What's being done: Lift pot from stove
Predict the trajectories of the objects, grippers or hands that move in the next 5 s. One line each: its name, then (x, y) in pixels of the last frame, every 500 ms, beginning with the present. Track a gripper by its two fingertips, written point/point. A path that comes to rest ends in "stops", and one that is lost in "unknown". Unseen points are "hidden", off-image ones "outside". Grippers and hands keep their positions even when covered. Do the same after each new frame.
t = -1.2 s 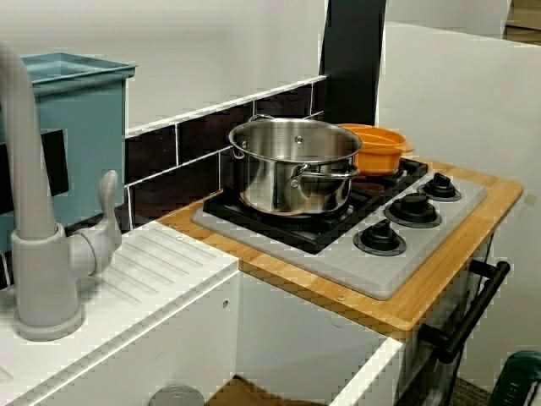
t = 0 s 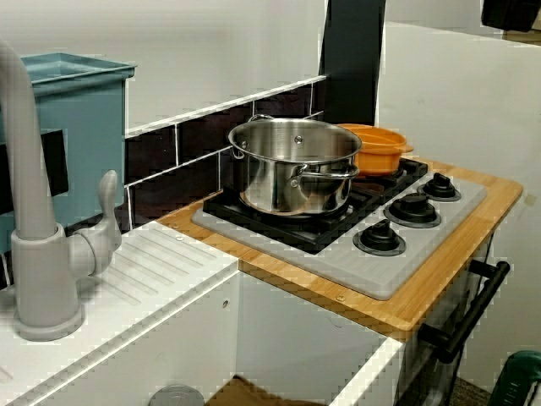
black robot gripper: (492, 26)/(519, 30) (463, 49)/(493, 53) (434, 72)/(467, 76) (418, 93)/(452, 96) (409, 113)/(444, 113) (392, 114)/(427, 114) (374, 115)/(411, 115) (370, 126)/(406, 126) (374, 133)/(410, 133) (379, 140)/(413, 140) (374, 146)/(410, 146)

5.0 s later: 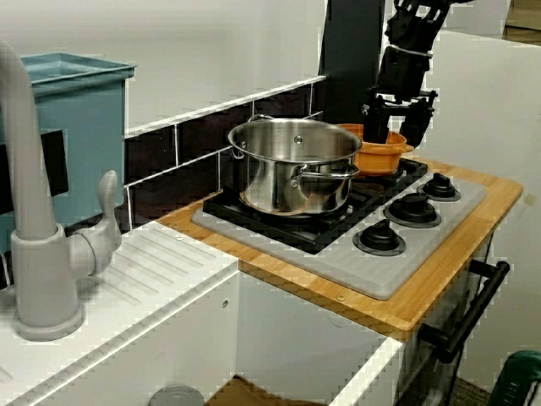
orange plastic pot: (365, 149) (355, 148) (366, 131) (376, 114) (382, 88) (388, 61) (392, 37) (396, 17) (400, 9) (404, 3) hidden
stainless steel pot: (295, 167) (294, 167) (287, 169) (281, 171) stops
black robot gripper: (374, 146)/(410, 146) (381, 145)/(399, 144) (391, 126)/(407, 124) (400, 107)/(415, 105) (406, 80)/(421, 77) (412, 51)/(427, 47) (416, 26)/(431, 21) (420, 6)/(434, 1) outside outside outside

